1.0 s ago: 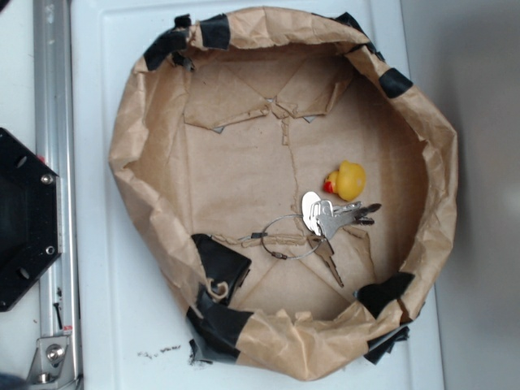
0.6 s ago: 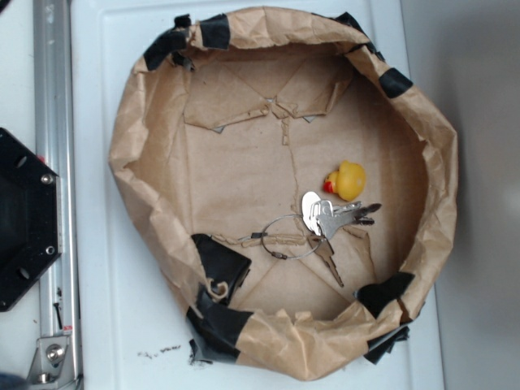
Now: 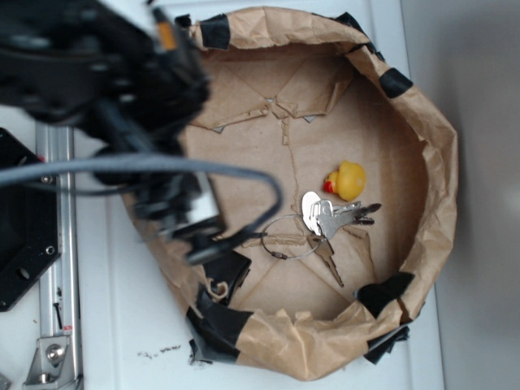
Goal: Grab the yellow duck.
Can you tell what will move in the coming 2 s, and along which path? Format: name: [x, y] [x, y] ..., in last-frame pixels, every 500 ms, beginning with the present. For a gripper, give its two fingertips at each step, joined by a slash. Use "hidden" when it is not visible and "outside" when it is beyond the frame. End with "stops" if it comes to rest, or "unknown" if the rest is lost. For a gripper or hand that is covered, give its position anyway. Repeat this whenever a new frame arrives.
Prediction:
metal keys on a ring: [324, 225] [324, 225] [324, 225] [324, 224] [312, 223]
black robot gripper: [146, 130]/[164, 198] [263, 138]/[271, 203] [328, 147]/[332, 207] [339, 162]/[339, 208] [321, 173]/[320, 205]

